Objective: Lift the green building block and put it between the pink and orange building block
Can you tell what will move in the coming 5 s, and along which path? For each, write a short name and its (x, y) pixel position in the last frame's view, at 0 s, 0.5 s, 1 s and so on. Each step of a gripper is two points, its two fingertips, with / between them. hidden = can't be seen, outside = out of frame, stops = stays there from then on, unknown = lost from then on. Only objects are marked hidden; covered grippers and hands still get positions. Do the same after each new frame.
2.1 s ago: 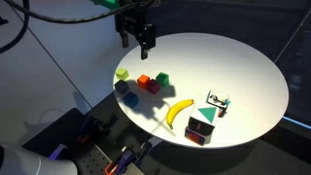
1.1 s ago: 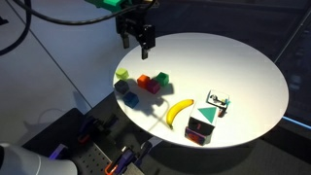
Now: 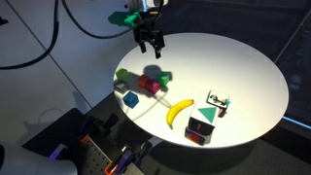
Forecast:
gripper: (158, 58)/(145, 53) (160, 65)/(147, 59) (163, 68)/(151, 63) (167, 66)/(155, 61) (168, 66)/(156, 61) (170, 68)/(159, 63) (170, 73)/(159, 68) (170, 75)/(158, 69) (170, 77)/(158, 72) (170, 79)/(159, 74) (169, 80)/(162, 76)

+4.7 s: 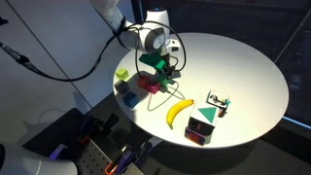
green building block: (162, 79) (164, 76) (165, 73) (162, 73) (159, 73) (155, 73) (153, 74) (151, 74) (149, 74) stops
gripper: (168, 79)/(161, 76) (170, 80)/(163, 76) (171, 73)/(164, 70) (169, 66)/(162, 64) (164, 67)/(157, 64) (161, 72)/(153, 70) (159, 73)/(151, 70) (157, 72)/(149, 70) (155, 73)/(147, 71) (154, 75)/(146, 72) (156, 75)/(143, 71)

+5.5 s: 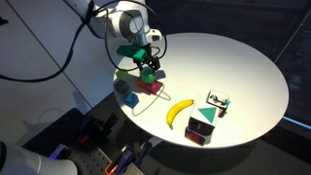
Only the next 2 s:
gripper: (155, 75)/(142, 71) (154, 67)/(140, 63) (151, 63)/(136, 59) (149, 63)/(133, 58) (147, 59)/(131, 54)

